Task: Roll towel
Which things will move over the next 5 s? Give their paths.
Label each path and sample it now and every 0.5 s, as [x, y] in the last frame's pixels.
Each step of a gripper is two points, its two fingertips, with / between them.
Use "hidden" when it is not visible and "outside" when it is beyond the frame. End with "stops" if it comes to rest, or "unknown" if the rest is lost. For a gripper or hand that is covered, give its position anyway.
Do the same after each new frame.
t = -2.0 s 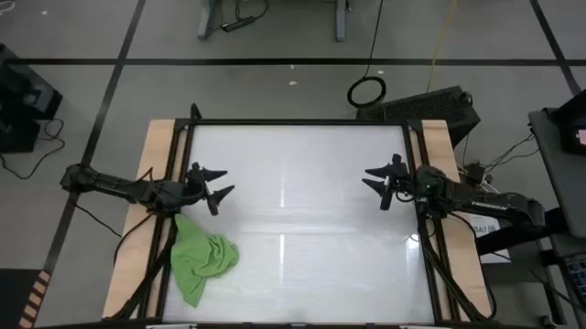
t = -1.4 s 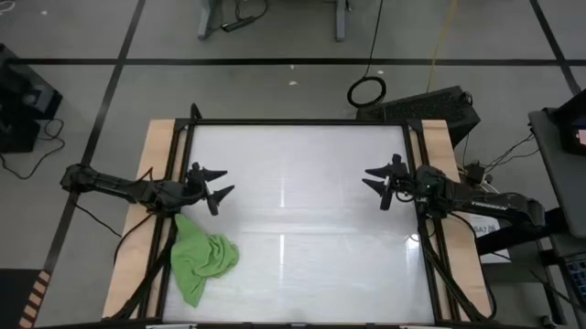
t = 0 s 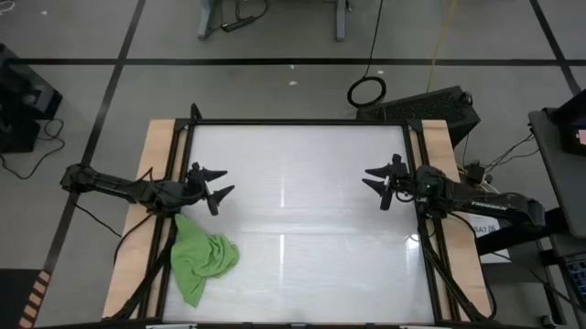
robot's left gripper: [228, 173]/[235, 187] [228, 173]/[235, 187] [228, 173]/[235, 187] [228, 173]/[235, 187] [228, 173]/[235, 187] [228, 173]/[235, 187] [229, 173]/[235, 187] [229, 175]/[235, 187] [234, 187]/[237, 199] [236, 204]/[237, 216] [236, 203]/[238, 215]
robot's right gripper: [362, 179]/[364, 172] [362, 179]/[364, 172] [362, 179]/[364, 172] [362, 178]/[364, 170] [369, 188]/[366, 180] [384, 197]/[378, 188] [363, 195]/[357, 184] [302, 224]/[298, 214] [266, 269]/[260, 259] [241, 271]/[237, 261] [236, 257]/[232, 247]

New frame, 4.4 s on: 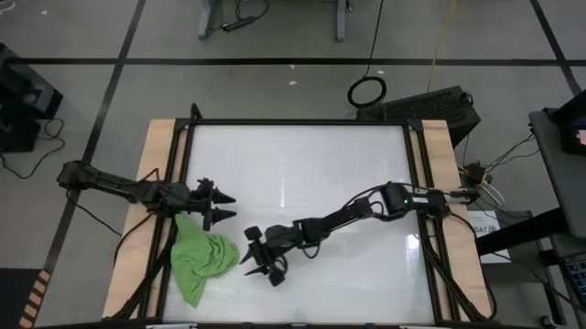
green towel: [200, 259] [200, 259] [200, 259] [209, 252] [227, 245] [251, 237] [266, 232] [266, 232] [267, 230] [267, 224] [270, 219]
robot's left gripper: [236, 203]/[237, 215] [236, 203]/[238, 215] [236, 202]/[239, 214] [236, 203]/[239, 214] [240, 199]/[241, 212] [248, 214]/[248, 230] [279, 258]/[275, 277] [281, 263]/[278, 281] [279, 270]/[279, 271] [277, 240]/[277, 241] [270, 210]/[270, 210]
robot's right gripper: [244, 274]/[239, 264] [237, 258]/[233, 249] [231, 259]/[228, 250] [236, 248]/[236, 248] [263, 226]/[263, 226] [297, 217]/[297, 217] [301, 219]/[301, 219] [301, 219]/[301, 219] [308, 219]/[307, 216] [313, 234]/[307, 222] [317, 237]/[315, 228]

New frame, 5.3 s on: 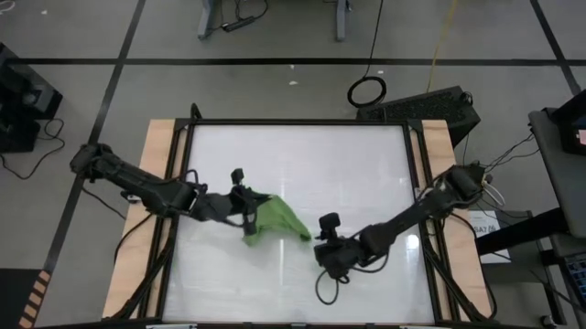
green towel: [274, 218] [277, 210] [278, 210] [278, 211] [277, 211] [279, 205] [282, 199] [293, 192] [316, 184] [317, 165] [325, 189]
robot's left gripper: [273, 194]/[273, 194] [276, 186]/[276, 186] [276, 192]/[276, 192] [276, 192]/[276, 192] [275, 190]/[275, 190] [274, 191]/[274, 191] [276, 184]/[276, 184] [271, 150]/[271, 150] [283, 153]/[283, 153] [287, 122]/[287, 123] [284, 188]/[284, 188]
robot's right gripper: [317, 246]/[315, 237] [310, 244]/[309, 235] [307, 217]/[307, 208] [313, 212]/[312, 204] [314, 219]/[314, 219] [314, 217]/[314, 217] [319, 214]/[319, 214] [350, 172]/[350, 172] [369, 179]/[369, 179] [367, 149]/[367, 149] [368, 206]/[368, 206]

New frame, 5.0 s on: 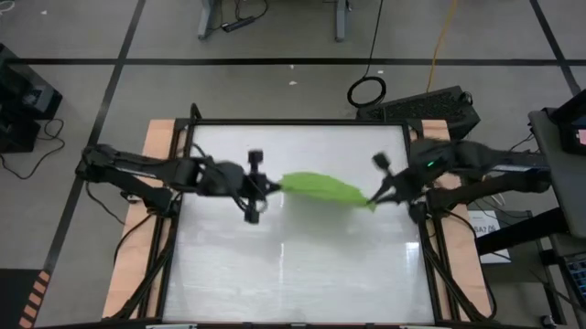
green towel: [325, 189] [317, 218] [318, 226] [320, 228] [321, 229] [319, 231] [304, 217] stops
robot's left gripper: [284, 188]/[284, 188] [279, 224]/[278, 228] [283, 241]/[281, 250] [305, 236]/[303, 245] [306, 242]/[304, 249] [298, 249]/[296, 254] [264, 219]/[262, 222] [267, 205]/[266, 207] [294, 230]/[293, 233] [287, 230]/[286, 233] [278, 233]/[277, 236]
robot's right gripper: [368, 206]/[368, 206] [350, 259]/[350, 259] [338, 281]/[336, 279] [343, 274]/[334, 262] [331, 230]/[327, 221] [320, 218]/[318, 211] [325, 214]/[326, 208] [328, 222]/[329, 215] [325, 204]/[325, 197] [326, 193]/[327, 186] [329, 198]/[330, 191]

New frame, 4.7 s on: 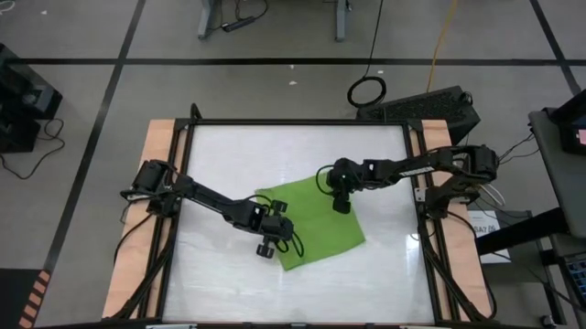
robot's left gripper: [284, 230]/[283, 234] [269, 235]/[268, 239] [263, 237]/[262, 240] [274, 224]/[273, 228] [268, 209]/[267, 212] [248, 209]/[247, 213] [257, 218]/[257, 221] [265, 254]/[263, 257] [266, 256]/[261, 268] stops
robot's right gripper: [328, 194]/[329, 188] [330, 196]/[331, 190] [334, 196]/[335, 190] [337, 196]/[338, 190] [337, 197]/[338, 190] [337, 197]/[338, 190] [337, 197]/[338, 190] [337, 193]/[338, 185] [343, 211]/[341, 199] [358, 245]/[352, 234] [363, 255]/[358, 243]

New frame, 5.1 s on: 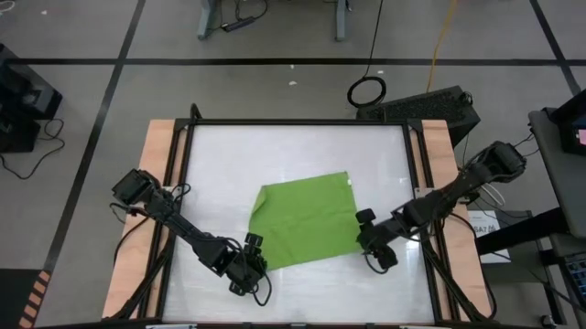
green towel: [304, 221] [302, 224] [303, 226] [303, 226] [303, 223] [302, 215] [302, 197] [305, 171] [308, 182] [311, 192] [313, 198]
robot's left gripper: [263, 259]/[260, 271] [258, 262]/[254, 274] [259, 264]/[254, 277] [255, 270]/[251, 281] [258, 268]/[258, 268] [256, 226]/[256, 226] [255, 185]/[255, 185] [255, 136]/[255, 136] [264, 195]/[264, 195] [262, 225]/[262, 225] [266, 182]/[266, 182]
robot's right gripper: [362, 254]/[357, 243] [362, 253]/[360, 249] [359, 252]/[359, 252] [359, 252]/[359, 252] [358, 252]/[358, 252] [357, 241]/[357, 241] [357, 192]/[357, 192] [365, 143]/[365, 143] [363, 201]/[363, 201] [363, 223]/[363, 223] [361, 185]/[361, 185]

